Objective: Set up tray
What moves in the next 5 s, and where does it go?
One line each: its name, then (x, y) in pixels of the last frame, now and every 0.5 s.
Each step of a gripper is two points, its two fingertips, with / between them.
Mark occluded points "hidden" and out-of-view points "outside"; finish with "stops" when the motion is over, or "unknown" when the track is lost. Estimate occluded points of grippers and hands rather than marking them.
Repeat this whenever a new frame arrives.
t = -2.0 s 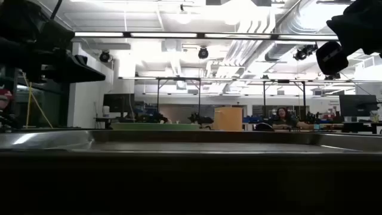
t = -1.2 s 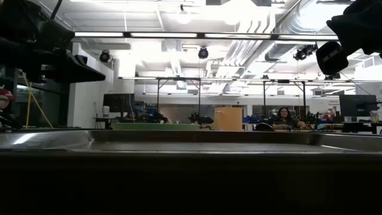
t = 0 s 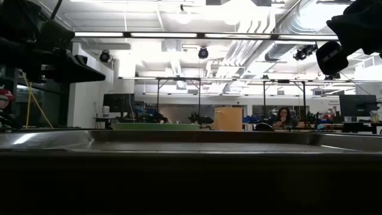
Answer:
robot's left gripper: (105, 79)/(104, 79) (105, 79)/(104, 79) (105, 79)/(104, 79) (110, 46)/(109, 46) outside outside outside outside (209, 35)/(210, 35) (214, 63)/(214, 63) (223, 65)/(224, 65)
robot's right gripper: (334, 18)/(334, 18) (334, 18)/(334, 18) (321, 22)/(321, 22) (301, 25)/(301, 25) (301, 32)/(301, 33) (303, 30)/(303, 30) (304, 32)/(304, 32) (297, 41)/(297, 41) (296, 56)/(296, 56) stops

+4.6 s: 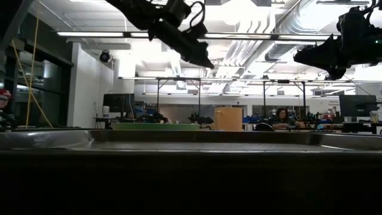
robot's left gripper: (214, 65)/(215, 65) (224, 67)/(224, 68) (207, 91)/(208, 91) (216, 85)/(217, 85) (215, 94)/(216, 93) (219, 97)/(220, 97) (217, 95)/(218, 95) (214, 97)/(218, 95) (214, 104)/(220, 102) (215, 108)/(221, 106) (215, 111)/(220, 109)

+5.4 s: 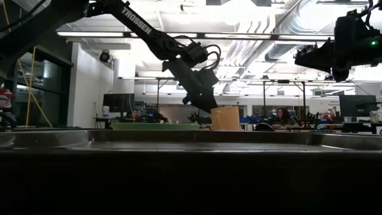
light orange mug: (225, 121) (224, 121) (224, 120) (226, 97) (214, 70) (204, 65) (192, 64) (186, 52) (175, 32) (171, 20) (170, 20)
robot's left gripper: (214, 111)/(220, 109) (216, 110)/(218, 110) (219, 109)/(219, 109) (223, 87)/(223, 87) (209, 61)/(209, 61) (204, 58)/(204, 58) (194, 60)/(194, 60) (191, 46)/(191, 46) (183, 27)/(183, 27) (179, 15)/(179, 15) (178, 13)/(178, 13)

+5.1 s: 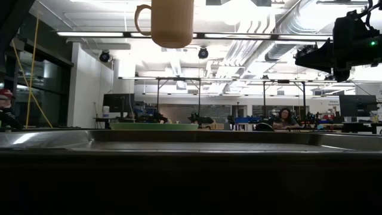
light orange mug: (169, 20) (163, 35) (162, 51) (144, 53) (122, 56) (117, 59) (115, 77) (111, 92) (113, 100) (113, 104) (115, 106)
robot's left gripper: (178, 13)/(178, 13) (174, 29)/(174, 29) (175, 44)/(175, 44) (156, 46)/(156, 46) (138, 50)/(138, 50) (128, 53)/(128, 53) (132, 65)/(132, 65) (128, 81)/(128, 81) (127, 87)/(127, 87) (128, 91)/(128, 91) (128, 95)/(128, 95)

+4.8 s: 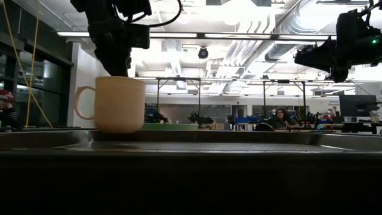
light orange mug: (116, 105) (114, 108) (109, 112) (111, 112) (111, 100) (111, 106) (109, 108) stops
robot's left gripper: (129, 91)/(129, 91) (126, 101)/(126, 101) (123, 107)/(122, 106) (124, 106)/(123, 105) (123, 97)/(123, 96) (123, 98)/(122, 96) (123, 98)/(122, 96) (120, 99)/(119, 97) (120, 99)/(119, 98) (121, 100)/(120, 98) (122, 106)/(121, 105)

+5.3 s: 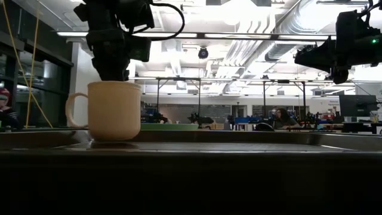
robot's left gripper: (124, 104)/(123, 103) (123, 104)/(122, 103) (126, 104)/(125, 102) (126, 105)/(123, 102) (126, 105)/(123, 100) (125, 91)/(121, 86) (134, 64)/(131, 64) (128, 72)/(131, 72) (129, 87)/(135, 85) (129, 111)/(135, 110) (126, 115)/(132, 114)

